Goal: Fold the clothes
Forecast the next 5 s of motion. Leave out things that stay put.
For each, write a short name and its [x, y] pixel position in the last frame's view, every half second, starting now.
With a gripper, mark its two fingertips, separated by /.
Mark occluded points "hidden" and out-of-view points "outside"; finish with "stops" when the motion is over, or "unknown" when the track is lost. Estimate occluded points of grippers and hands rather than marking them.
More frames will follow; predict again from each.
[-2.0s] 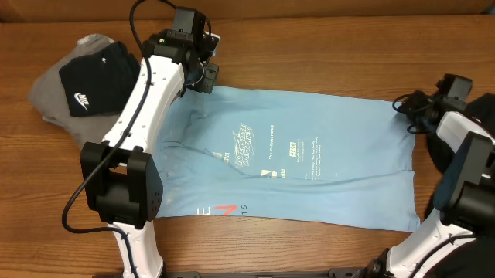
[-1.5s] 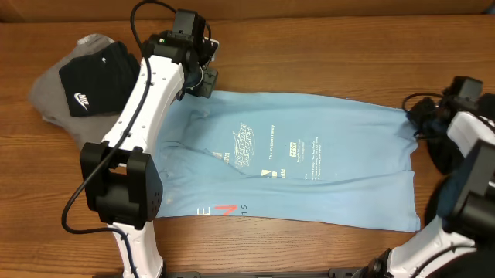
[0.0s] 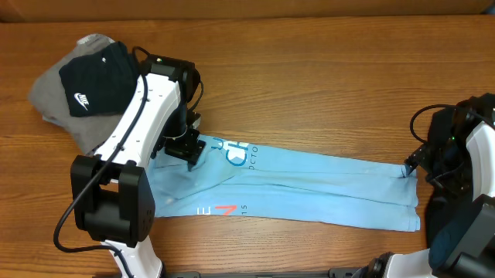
light blue t-shirt: [275, 185] [273, 184] [272, 184] [268, 184] [261, 182] [249, 182] [243, 181] [242, 181] [245, 180] [252, 176] [251, 174]
robot's left gripper: [155, 158]/[191, 170] [163, 147]/[200, 157] [140, 117]/[186, 127] [134, 120]/[180, 131] [131, 119]/[177, 129] stops
robot's right gripper: [408, 174]/[435, 198] [404, 185]/[428, 214] [392, 192]/[407, 223] [394, 201]/[395, 202] [376, 174]/[376, 175] [358, 184]/[359, 184] [317, 187]/[332, 193] [345, 175]/[368, 194] [339, 191]/[340, 191] [363, 167]/[364, 167] [310, 169]/[311, 169]

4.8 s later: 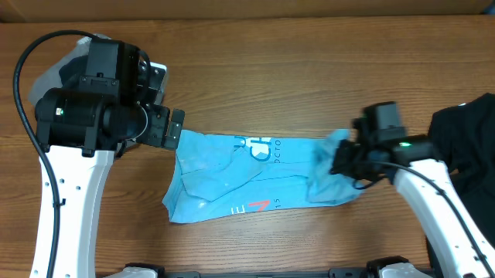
light blue t-shirt: [256, 174] [247, 175] [246, 175] [244, 175] [244, 175] [244, 175] [244, 175] [244, 178] [244, 184] [234, 175] [248, 178]
robot's left gripper: [130, 117]/[177, 128] [130, 117]/[177, 128] [129, 117]/[176, 128] [129, 119]/[176, 129] [146, 121]/[190, 130] [150, 156]/[191, 153] [155, 179]/[190, 169] [171, 181]/[190, 179] [181, 192]/[181, 192] [176, 144]/[176, 144] [260, 160]/[260, 160]
robot's right gripper: [332, 165]/[333, 165] [301, 180]/[302, 180] [287, 171]/[291, 171] [283, 161]/[300, 165] [283, 199]/[283, 199] [266, 182]/[267, 182] [285, 163]/[288, 164] [288, 164]/[291, 164] [289, 164]/[293, 165] [298, 159]/[304, 160] [349, 152]/[356, 158]

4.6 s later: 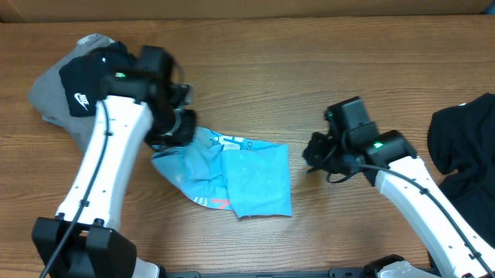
light blue t-shirt: [232, 173] [252, 179] [254, 181] [253, 181] [252, 181] [252, 180] [252, 178] [252, 178] [252, 178] [254, 177] [256, 177]
robot's left gripper: [190, 141]/[190, 141] [273, 168]/[275, 169] [252, 170]/[291, 183] [236, 150]/[272, 158] [285, 154]/[286, 154] [278, 149]/[309, 156] [246, 169]/[276, 182] [274, 203]/[274, 203] [238, 189]/[239, 190] [136, 149]/[181, 142] [128, 143]/[171, 131]
robot's right gripper: [305, 155]/[312, 157] [352, 152]/[360, 158] [343, 150]/[356, 157] [331, 147]/[344, 153] [331, 146]/[345, 153] [331, 147]/[346, 154] [331, 149]/[346, 156] [331, 149]/[346, 156] [322, 150]/[337, 157] [249, 186]/[268, 184] [268, 185]/[268, 185]

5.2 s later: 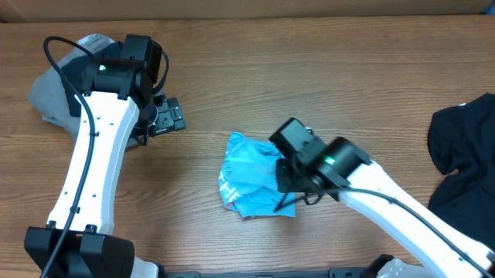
light blue t-shirt: [258, 177] [257, 178] [257, 178] [267, 182] [276, 195] [279, 200] [279, 200] [279, 200] [279, 200] [284, 198] [295, 193]
robot's left gripper: [130, 139]/[172, 127] [130, 139]/[172, 126] [130, 139]/[172, 126] [130, 138]/[172, 126] [130, 138]/[172, 126] [130, 138]/[172, 126] [130, 138]/[173, 126] [147, 138]/[187, 124] stops
robot's right gripper: [290, 180]/[291, 180] [284, 181]/[310, 179] [272, 187]/[297, 180] [293, 216]/[294, 215] [314, 227]/[315, 226] [303, 206]/[318, 205] [275, 175]/[299, 172] [278, 185]/[279, 185] [300, 182]/[306, 181] [271, 184]/[285, 179] [292, 181]/[292, 181]

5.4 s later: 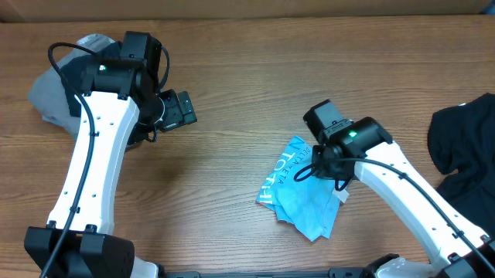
light blue t-shirt: [304, 189] [303, 190] [302, 191] [304, 193] [313, 193] [312, 192] [309, 192] [306, 191] [189, 77] [112, 83] [110, 100]
robot's left gripper: [149, 135]/[189, 120] [156, 133]/[196, 119] [201, 128]/[239, 125] [250, 156]/[280, 159] [267, 170]/[295, 174] [287, 182]/[311, 183] [306, 197]/[307, 197] [285, 188]/[286, 188] [187, 67]/[189, 66] [69, 102]/[99, 82] [62, 83]/[100, 65]
robot's right gripper: [329, 170]/[335, 171] [305, 173]/[313, 174] [307, 205]/[310, 206] [317, 205]/[318, 205] [330, 199]/[332, 201] [326, 204]/[338, 210] [325, 203]/[338, 210] [332, 183]/[346, 191] [335, 167]/[355, 176] [335, 168]/[355, 178] [339, 142]/[361, 148]

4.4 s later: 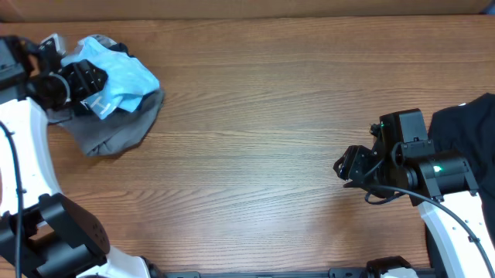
light blue t-shirt: [113, 79] [110, 100] stops
robot's left gripper: [82, 90]/[106, 76] [52, 89]/[86, 67] [109, 110]/[165, 117] [90, 157]/[153, 163] [93, 156]/[155, 159] [93, 156]/[155, 159] [93, 156]/[155, 159] [93, 156]/[155, 159] [93, 156]/[155, 159] [87, 150]/[150, 152] [94, 130]/[147, 123]
robot's right gripper: [335, 168]/[355, 178] [335, 148]/[357, 156] [336, 137]/[359, 137] [340, 153]/[376, 141] [339, 155]/[375, 145] [346, 155]/[395, 119] [323, 179]/[363, 151] [315, 182]/[350, 157] stops

